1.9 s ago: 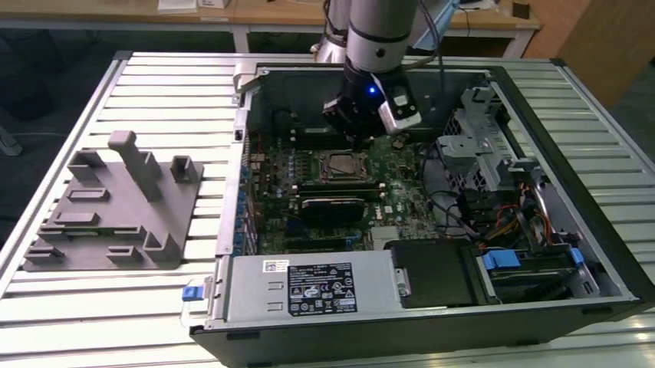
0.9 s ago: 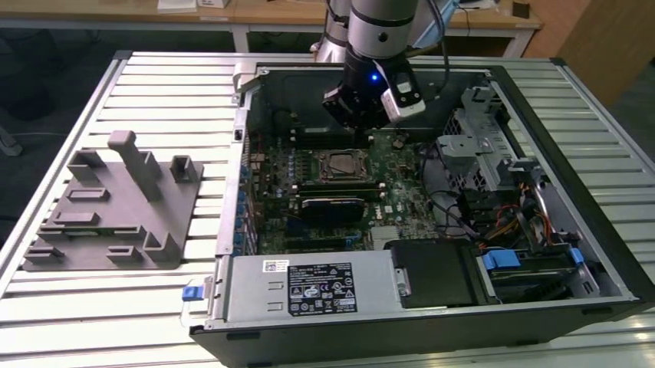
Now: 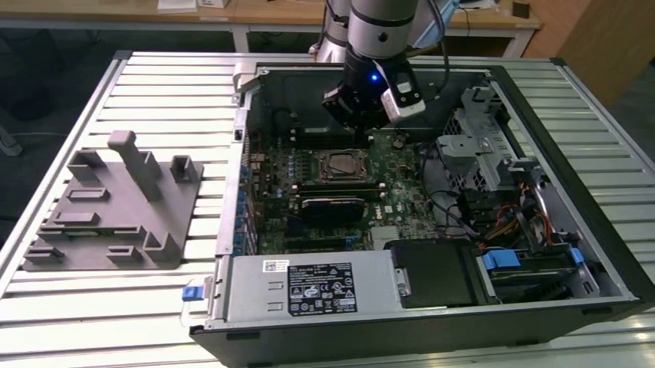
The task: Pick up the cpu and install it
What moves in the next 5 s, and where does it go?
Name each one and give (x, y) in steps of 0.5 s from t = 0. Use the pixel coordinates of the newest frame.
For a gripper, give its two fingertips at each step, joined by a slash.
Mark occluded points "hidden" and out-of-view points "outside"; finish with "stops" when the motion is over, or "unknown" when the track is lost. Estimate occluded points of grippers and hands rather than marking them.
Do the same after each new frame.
gripper: (357, 141)/(356, 141) (357, 141)/(356, 141) (356, 143)/(356, 143) (356, 143)/(356, 143) (355, 144)/(355, 144) (353, 145)/(353, 145) (351, 145)/(351, 145) (349, 146)/(349, 146) stops

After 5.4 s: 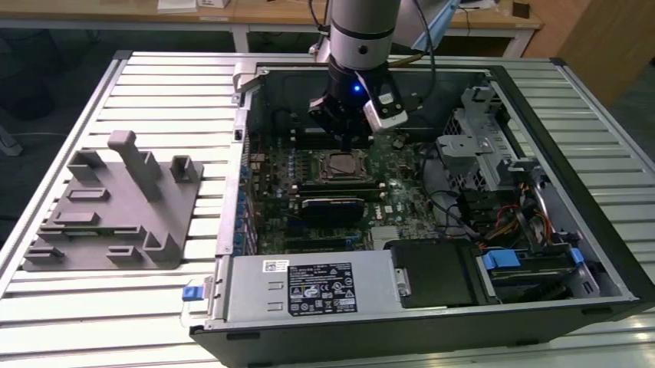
gripper: (345, 148)/(344, 148) (345, 149)/(344, 149) (345, 150)/(345, 150) (345, 151)/(345, 151) (345, 152)/(345, 152) (346, 154)/(345, 154) (346, 157)/(346, 157) (346, 159)/(346, 159) (346, 162)/(346, 162) stops

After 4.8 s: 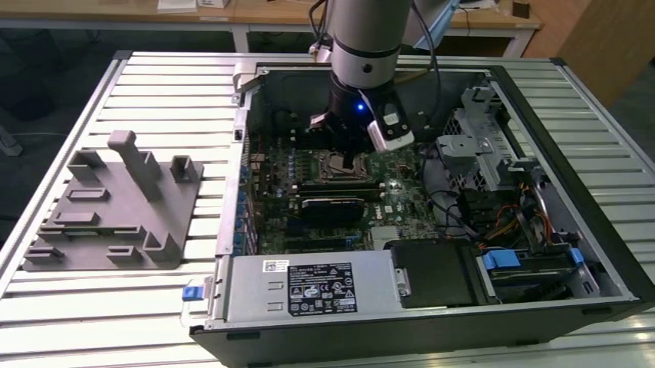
thin metal CPU socket lever: (345, 152) (344, 158) (343, 162) (342, 165) (340, 167) (340, 168) (339, 170) (339, 171) stops
gripper: (346, 165)/(346, 165) (345, 166)/(345, 166) (343, 167)/(343, 167) (341, 169)/(340, 169) (336, 170)/(336, 170) (335, 171)/(335, 171) (335, 172)/(335, 172) (334, 171)/(334, 171) (334, 174)/(334, 174) stops

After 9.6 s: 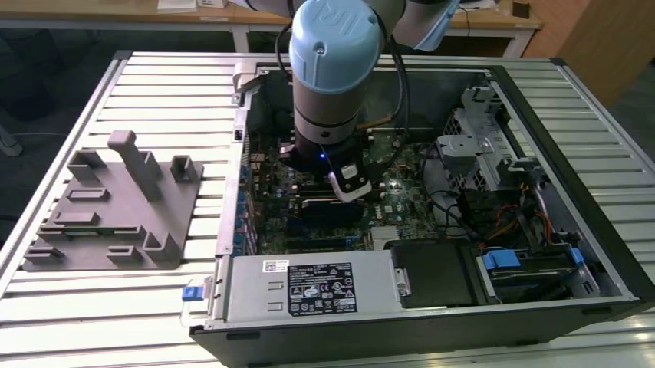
gripper: (318, 177)/(318, 177) (318, 177)/(318, 177) (318, 175)/(318, 175) (319, 173)/(319, 173) (319, 169)/(319, 169) (320, 163)/(319, 163) (320, 160)/(320, 160) (321, 156)/(320, 156) (324, 160)/(324, 160) (331, 163)/(331, 163) (335, 165)/(334, 165)

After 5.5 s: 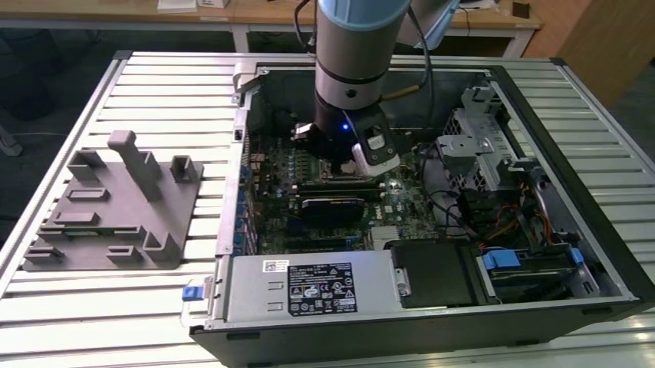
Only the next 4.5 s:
gripper: (335, 169)/(335, 169) (335, 172)/(334, 172) (334, 174)/(334, 174) (333, 175)/(333, 175) (331, 175)/(330, 175) (327, 176)/(327, 176) (326, 178)/(326, 178) (324, 179)/(323, 179) stops

